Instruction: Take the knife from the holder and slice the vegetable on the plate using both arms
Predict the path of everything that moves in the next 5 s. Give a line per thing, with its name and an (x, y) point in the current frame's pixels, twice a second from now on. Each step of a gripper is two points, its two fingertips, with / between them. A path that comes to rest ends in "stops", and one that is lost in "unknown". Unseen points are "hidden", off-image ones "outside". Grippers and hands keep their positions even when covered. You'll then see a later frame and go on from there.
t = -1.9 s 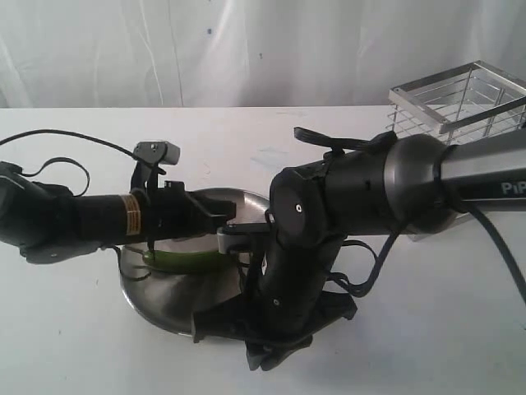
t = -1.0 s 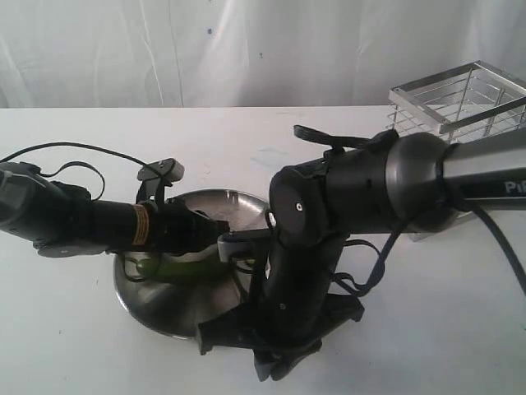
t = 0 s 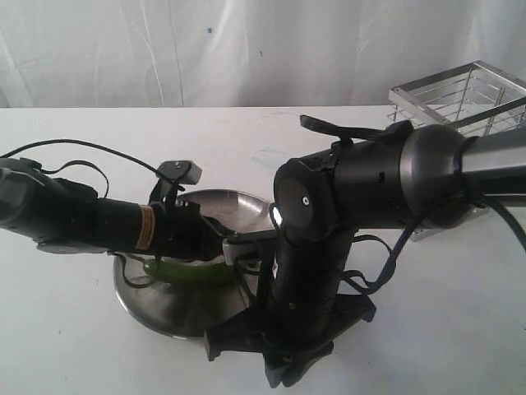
black knife: (260, 308) (262, 310) (265, 312) (266, 313) (277, 312) (288, 311) (291, 303) (319, 246) (330, 212) (320, 198) (316, 194)
green cucumber: (194, 272) (195, 275) (195, 279) (198, 279) (210, 283) (217, 287) (218, 286) (220, 287) (222, 286) (221, 276) (206, 256)
round metal plate: (206, 264) (207, 264) (207, 264) (208, 264) (215, 266) (219, 267) (219, 267) (220, 267) (221, 264) (223, 259) (223, 256)
cucumber slice: hidden hidden hidden hidden hidden hidden hidden (263, 261) (263, 257) (267, 251) (269, 244)
robot's left gripper: (247, 241)/(248, 241) (234, 255)/(236, 255) (231, 251)/(233, 251) (240, 250)/(243, 251) (254, 261)/(256, 261) (251, 270)/(253, 270) (239, 202)/(241, 201) (235, 250)/(238, 258) (221, 245)/(230, 287) (219, 259)/(227, 298) (203, 233)/(212, 255)
robot's right gripper: (272, 386)/(290, 381) (272, 385)/(290, 380) (278, 390)/(297, 384) (279, 388)/(297, 382) outside outside/(335, 393) (327, 393)/(344, 385) (361, 344)/(380, 334) (369, 303)/(386, 295) (362, 295)/(379, 287) (355, 291)/(372, 284)

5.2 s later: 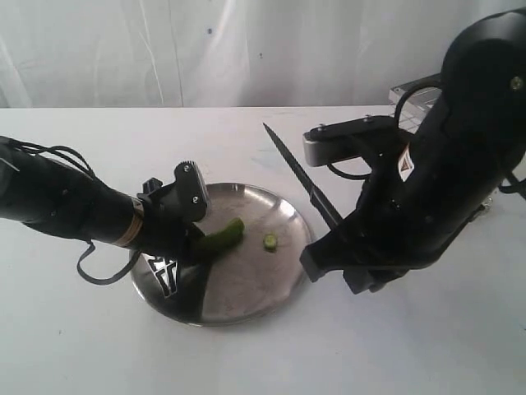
black knife: (314, 193) (298, 230) (275, 239) (274, 244) (271, 246) (267, 247) (267, 251) (267, 251) (263, 260) (267, 262) (273, 263)
robot's left gripper: (203, 239)/(212, 261) (206, 237)/(218, 266) (198, 177)/(205, 184) (209, 178)/(211, 179) (218, 197)/(220, 197) (232, 189)/(234, 188) (240, 195)/(242, 195) (241, 206)/(243, 206) (227, 221)/(229, 221) (234, 224)/(236, 224) (249, 222)/(251, 222)
robot's right gripper: (350, 287)/(367, 280) (339, 321)/(355, 313) (311, 311)/(325, 304) (310, 315)/(323, 308) (307, 322)/(320, 316) (303, 319)/(317, 313) (303, 326)/(317, 319) (303, 325)/(317, 319) (301, 324)/(315, 318) (311, 325)/(324, 318) (315, 327)/(328, 320)

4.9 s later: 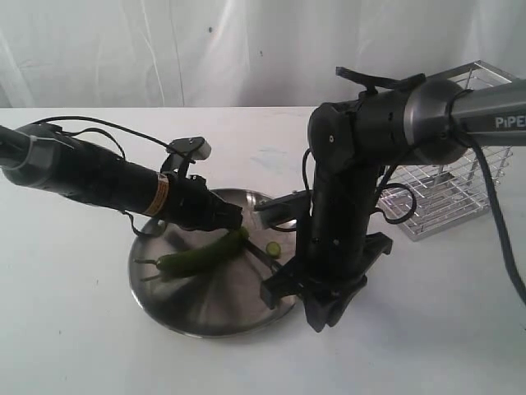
black knife: (272, 264) (275, 258) (276, 261) (284, 274) (293, 287) (300, 293) (303, 274) (298, 262) (299, 253) (301, 236) (262, 222)
green cucumber: (202, 258) (208, 253) (209, 254) (208, 263) (207, 271) stops
cucumber slice: (273, 249) (278, 248) (278, 248) (278, 250) (278, 253) (279, 254) (281, 251) (284, 251) (284, 252) (284, 252) hidden
robot's left gripper: (243, 224)/(245, 224) (258, 221)/(260, 221) (261, 232)/(263, 232) (265, 247)/(267, 246) (263, 253)/(265, 253) (264, 257)/(266, 257) (264, 259)/(266, 259) (277, 255)/(278, 255) (235, 163)/(237, 163) (34, 175)/(38, 174) (54, 181)/(58, 180)
robot's right gripper: (314, 327)/(328, 320) (315, 325)/(329, 318) (315, 325)/(328, 318) (327, 341)/(342, 334) (341, 354)/(355, 346) (364, 383)/(380, 374) (352, 363)/(367, 355) (326, 332)/(341, 327) (332, 327)/(347, 322) (336, 320)/(351, 314) (281, 281)/(294, 277)

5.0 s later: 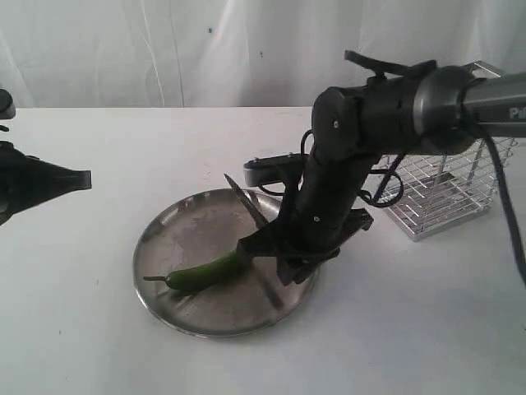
black knife: (262, 222) (256, 245) stops
robot's left gripper: (54, 181)/(58, 180) (62, 175)/(65, 174) (36, 186)/(40, 185) (58, 192)/(62, 191) (58, 190)/(61, 190) (55, 190)/(58, 190) (54, 190)/(57, 189) (53, 189)/(57, 189) outside outside outside
robot's right gripper: (281, 281)/(294, 277) (273, 268)/(295, 262) (524, 46)/outside outside outside outside outside stops

